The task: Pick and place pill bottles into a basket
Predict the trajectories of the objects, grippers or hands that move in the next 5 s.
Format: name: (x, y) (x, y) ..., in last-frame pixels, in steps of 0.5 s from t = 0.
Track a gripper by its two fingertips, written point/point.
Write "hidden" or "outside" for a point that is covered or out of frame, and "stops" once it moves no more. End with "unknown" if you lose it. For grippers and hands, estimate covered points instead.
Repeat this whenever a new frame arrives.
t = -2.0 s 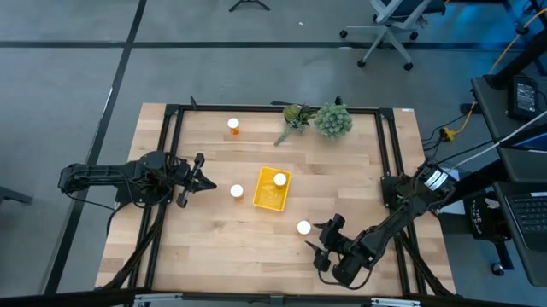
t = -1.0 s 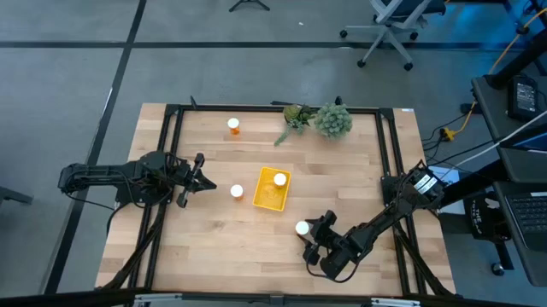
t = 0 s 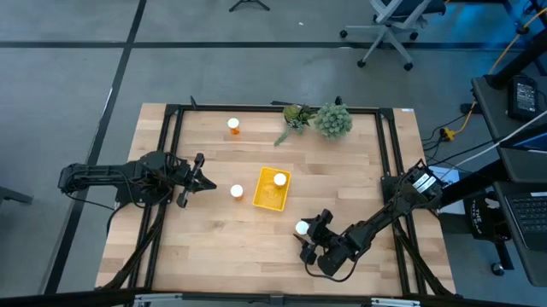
orange pill bottle with white cap: (302, 229) (302, 229) (301, 231) (300, 233) (304, 230) (298, 218) (289, 204) (282, 198) (280, 192) stops
robot's right gripper: (294, 234)/(302, 220) (295, 233)/(301, 222) (295, 234)/(300, 224) (292, 240)/(296, 229) (296, 235)/(299, 223) (294, 227)/(298, 215) (283, 210)/(286, 198) (277, 204)/(278, 192) (275, 198)/(275, 186) (272, 196)/(274, 185) (270, 200)/(271, 190)

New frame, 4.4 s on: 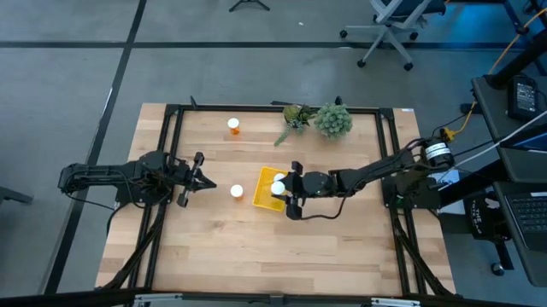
robot's right gripper: (272, 196)/(274, 184) (270, 200)/(271, 189) (271, 201)/(273, 190) (271, 201)/(273, 190) (273, 201)/(274, 191) (272, 203)/(274, 189) (273, 203)/(274, 189) (271, 202)/(272, 187) (277, 192)/(278, 177) (294, 186)/(296, 175) (301, 189)/(303, 183)

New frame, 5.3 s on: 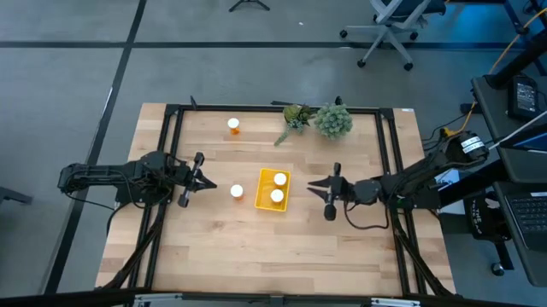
robot's left gripper: (217, 186)/(217, 186) (221, 175)/(221, 175) (219, 157)/(220, 160) (218, 153)/(222, 164) (213, 144)/(220, 155) (211, 143)/(219, 153) (214, 142)/(223, 152) (224, 137)/(232, 147) (224, 130)/(233, 139) (231, 125)/(240, 134) (232, 121)/(241, 130)
robot's right gripper: (307, 189)/(308, 184) (309, 187)/(309, 187) (309, 183)/(309, 182) (309, 183)/(309, 182) (309, 183)/(309, 182) (309, 181)/(309, 180) (310, 173)/(310, 172) (311, 166)/(311, 165) (311, 165)/(311, 164) (311, 165)/(311, 164) (312, 170)/(312, 169)

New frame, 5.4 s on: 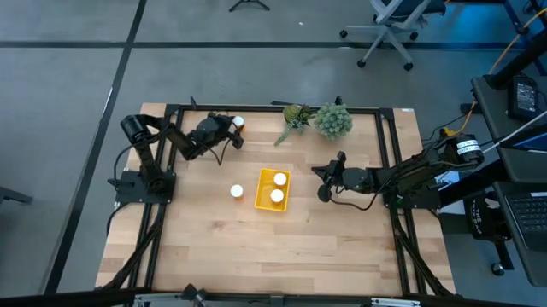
orange pill bottle with white cap: (238, 125) (238, 125) (237, 124) (237, 124) (238, 124) (239, 129) (243, 133) (242, 147) (242, 160) (241, 173) (244, 179)
robot's left gripper: (235, 117)/(244, 125) (234, 120)/(243, 128) (233, 116)/(243, 124) (234, 118)/(242, 125) (236, 120)/(243, 125) (238, 124)/(244, 130) (243, 129)/(248, 136) (247, 144)/(249, 154) (241, 155)/(242, 165) (242, 171)/(241, 181) (244, 169)/(243, 180)

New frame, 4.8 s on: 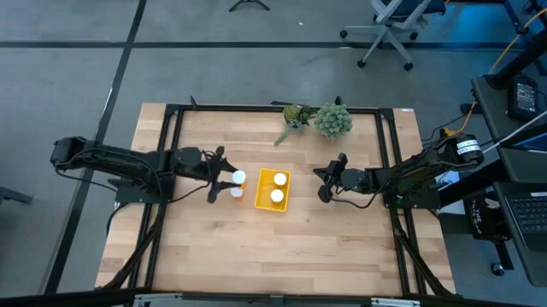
orange pill bottle with white cap: (240, 180) (249, 177) (259, 174) (265, 174) (268, 178) stops
robot's left gripper: (242, 173)/(241, 184) (248, 167)/(248, 179) (263, 162)/(263, 173) (267, 168)/(266, 179) (271, 172)/(270, 182) (272, 174)/(270, 184) (271, 174)/(269, 184) (270, 175)/(269, 185) (273, 172)/(272, 181) stops

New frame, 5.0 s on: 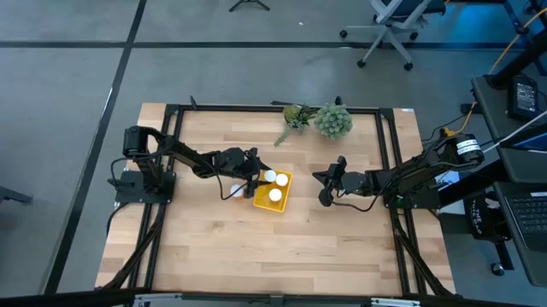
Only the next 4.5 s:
orange pill bottle with white cap: (275, 197) (269, 195) (259, 196) (261, 196) (263, 196) stops

